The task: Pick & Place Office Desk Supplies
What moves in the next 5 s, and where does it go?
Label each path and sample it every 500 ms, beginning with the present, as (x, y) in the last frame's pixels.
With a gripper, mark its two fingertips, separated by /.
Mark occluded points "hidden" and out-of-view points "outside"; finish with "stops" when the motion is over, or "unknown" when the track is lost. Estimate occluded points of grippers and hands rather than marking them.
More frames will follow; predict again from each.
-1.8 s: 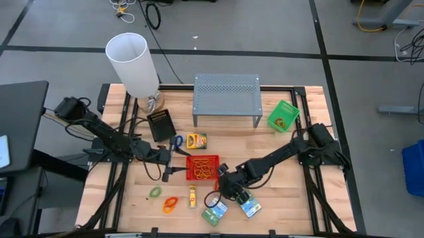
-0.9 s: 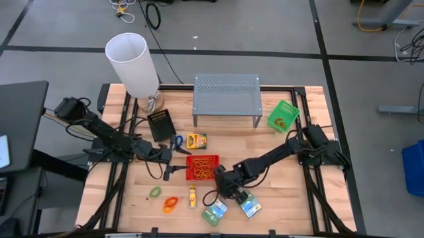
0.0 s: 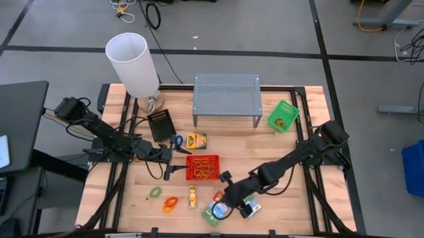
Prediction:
red hair tie: (219, 196) (212, 194) (232, 161) (252, 128) (269, 105) (283, 101) (289, 102) hidden hidden hidden hidden
robot's right gripper: (221, 201)/(221, 201) (215, 199)/(215, 199) (228, 151)/(228, 151) (252, 124)/(253, 124) (265, 105)/(266, 105) (280, 99)/(281, 99) (286, 101)/(286, 101) (283, 101)/(288, 102) (281, 101)/(290, 102) (266, 100)/(276, 98) (240, 142)/(246, 134)

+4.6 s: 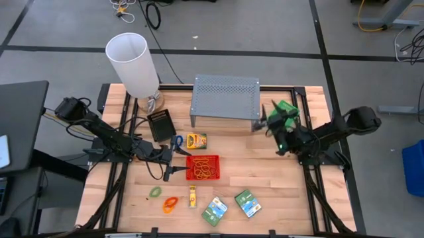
blue hair tie: (178, 141) (178, 141) (178, 141) (178, 141) hidden hidden hidden (203, 153) (218, 164) (228, 167) (235, 169)
robot's left gripper: (192, 156)/(190, 168) (192, 156)/(190, 168) (184, 165)/(184, 175) (179, 148)/(182, 156) (179, 139)/(183, 146) (181, 140)/(182, 143) (187, 145)/(187, 145) (204, 158)/(204, 158) (217, 167)/(217, 167) (226, 169)/(226, 169) (233, 171)/(233, 171)
robot's right gripper: (262, 104)/(271, 100) (235, 153)/(238, 145) (234, 167)/(235, 159) (235, 168)/(235, 160) (235, 168)/(235, 160) (235, 168)/(235, 160) (235, 168)/(235, 160) (234, 167)/(234, 159) (233, 169)/(233, 156) (233, 171)/(232, 160) (233, 171)/(231, 161)

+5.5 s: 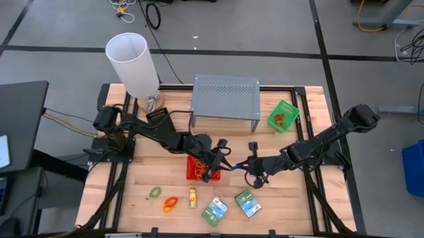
blue hair tie: (236, 167) (254, 153) hidden hidden hidden (274, 124) stops
robot's left gripper: (232, 169)/(231, 171) (232, 165)/(229, 172) (232, 165)/(229, 172) (232, 166)/(229, 174) (232, 166)/(229, 174) (219, 166)/(216, 174) (188, 173)/(186, 180) (179, 198)/(178, 205) (173, 194)/(173, 201) (172, 197)/(171, 202) (176, 191)/(176, 192)
robot's right gripper: (237, 166)/(236, 165) (260, 148)/(260, 147) (276, 129)/(277, 129) (283, 123)/(284, 122) (278, 124)/(287, 119) (265, 137)/(271, 131) (246, 168)/(248, 159) (246, 178)/(246, 169) (245, 178)/(245, 169) (245, 181)/(244, 171) (243, 181)/(242, 171)

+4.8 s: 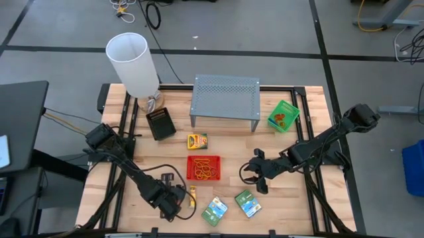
red hair tie: hidden (185, 185) (201, 168) (218, 151) (222, 150) (227, 149) (234, 151) hidden hidden hidden hidden
robot's left gripper: (174, 195)/(174, 196) (182, 183)/(182, 184) (205, 161)/(205, 162) (223, 149)/(223, 150) (226, 146)/(227, 147) (228, 147)/(228, 148) (228, 155)/(228, 161) (222, 162)/(222, 171) stops
robot's right gripper: (244, 180)/(244, 171) (239, 182)/(237, 173) (229, 173)/(228, 163) (226, 164)/(227, 155) (225, 155)/(227, 147) (227, 150)/(228, 146) (235, 151)/(235, 151) (256, 152)/(257, 151) (275, 136)/(275, 136) (283, 124)/(283, 124) (283, 119)/(287, 118)

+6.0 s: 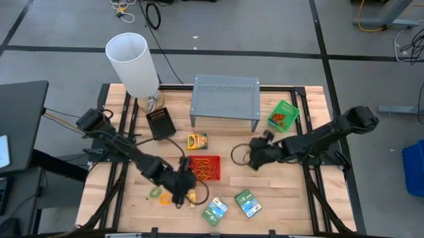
orange hair tie: (166, 199) hidden hidden hidden hidden (195, 169) (207, 164) (224, 156) stops
robot's left gripper: (196, 178)/(195, 186) (173, 191)/(171, 199) (168, 192)/(166, 200) (167, 192)/(166, 198) (173, 186)/(173, 187) (184, 174)/(185, 175) (213, 157)/(213, 157) (225, 150)/(225, 151) stops
robot's right gripper: (247, 151)/(251, 143) (241, 171)/(243, 162) (242, 172)/(243, 163) (242, 172)/(243, 163) (242, 174)/(242, 165) (236, 180)/(236, 170) (228, 170)/(229, 160) (226, 163)/(228, 153) (227, 166)/(228, 156) (225, 161)/(227, 151) (226, 156)/(226, 154)

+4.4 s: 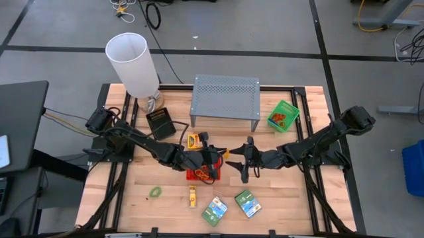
orange hair tie: (225, 153) (226, 153) (230, 153) (237, 153) (252, 144) (267, 132) (276, 125) (283, 119) (281, 120) stops
robot's left gripper: (227, 149)/(227, 150) (227, 149)/(227, 149) (228, 158)/(228, 161) (216, 161)/(217, 168) (208, 161)/(208, 169) (208, 162)/(208, 170) (208, 162)/(208, 170) (208, 162)/(208, 170) (207, 167)/(206, 175) (186, 192)/(184, 201) (161, 194)/(161, 203)
robot's right gripper: (225, 162)/(227, 152) (225, 158)/(227, 152) (228, 155)/(228, 155) (235, 158)/(235, 157) (256, 147)/(256, 147) (270, 131)/(270, 131) (280, 121)/(281, 121) (276, 122)/(283, 119) (261, 130)/(267, 125) (240, 173)/(241, 164) (240, 178)/(241, 169)

